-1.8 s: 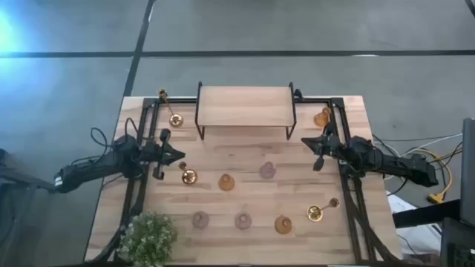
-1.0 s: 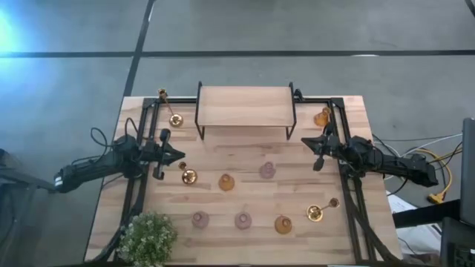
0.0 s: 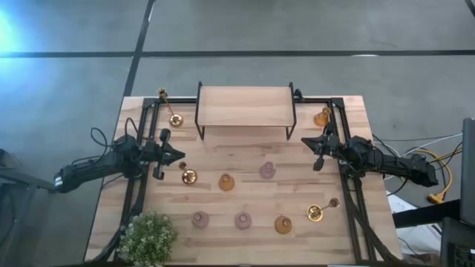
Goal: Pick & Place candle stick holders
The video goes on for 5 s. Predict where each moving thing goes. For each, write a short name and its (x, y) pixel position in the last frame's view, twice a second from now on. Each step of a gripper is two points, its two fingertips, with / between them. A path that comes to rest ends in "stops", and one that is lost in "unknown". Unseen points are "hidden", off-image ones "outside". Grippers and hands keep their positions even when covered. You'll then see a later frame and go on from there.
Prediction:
robot's right gripper: (301, 139)/(301, 139) (305, 133)/(305, 133) (357, 102)/(357, 102) (360, 92)/(360, 92) (325, 88)/(325, 88) (335, 107)/(335, 107) (331, 114)/(331, 114) (327, 115)/(327, 115) (300, 108)/(300, 108) (316, 67)/(316, 67) (323, 105)/(323, 105)

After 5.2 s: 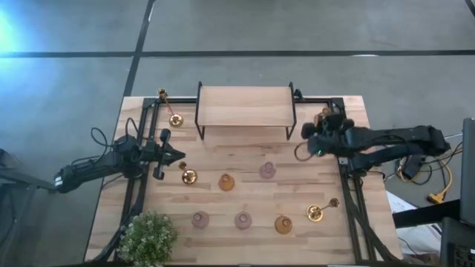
robot's right gripper: (318, 117)/(318, 117) (315, 130)/(315, 130) (315, 136)/(315, 136) (319, 133)/(319, 133) (322, 126)/(327, 127) (319, 124)/(330, 124) (322, 122)/(334, 124) (314, 124)/(326, 125) (321, 118)/(333, 121) (319, 114)/(331, 116) (322, 111)/(333, 114)

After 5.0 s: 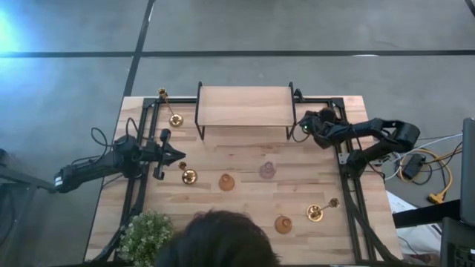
amber glass candle holder: (322, 117) (322, 117) (322, 117) (332, 105) (323, 87) (298, 84) (278, 90) (277, 91) (281, 87) stops
robot's right gripper: (322, 111)/(333, 114) (325, 110)/(332, 112) (325, 111)/(330, 112) (330, 98)/(336, 99) (326, 77)/(332, 75) (294, 74)/(297, 70) (270, 86)/(273, 82) (273, 85)/(276, 81) (276, 80)/(280, 77) stops

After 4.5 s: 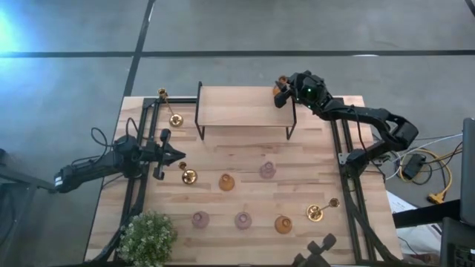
robot's right gripper: (276, 82)/(280, 79) (276, 82)/(280, 79) (275, 83)/(282, 78) (275, 80)/(285, 71) (280, 75)/(288, 63) (273, 101)/(276, 87) (253, 136)/(251, 124) (243, 163)/(241, 153) (241, 174)/(239, 166) (251, 180)/(249, 173) (270, 186)/(268, 182)

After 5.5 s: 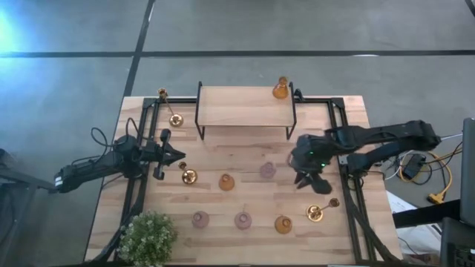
amber glass candle holder: (283, 225) (283, 225) (283, 225) (283, 225) (283, 225) (283, 225) (284, 224) (280, 209) (270, 172) (260, 136) (262, 113)
robot's right gripper: (298, 188)/(296, 185) (294, 197)/(291, 193) (289, 211)/(284, 205) (286, 216)/(281, 211) (288, 220)/(282, 215) (288, 224)/(284, 219) (287, 221)/(284, 218) (288, 217)/(287, 216) (285, 195)/(285, 194) (264, 133)/(264, 133) (265, 105)/(266, 104)

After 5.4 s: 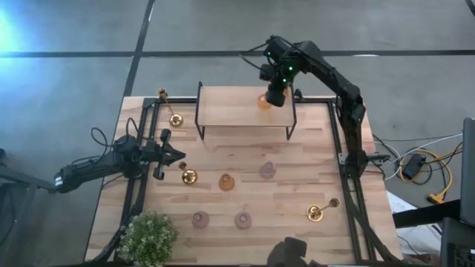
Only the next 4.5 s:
robot's right gripper: (269, 95)/(269, 95) (268, 95)/(268, 95) (270, 95)/(270, 93) (269, 95)/(270, 91) (269, 94)/(271, 87) (271, 89)/(272, 83) (254, 109)/(254, 107) (241, 113)/(241, 113) (243, 117)/(243, 116) (250, 105)/(250, 105)

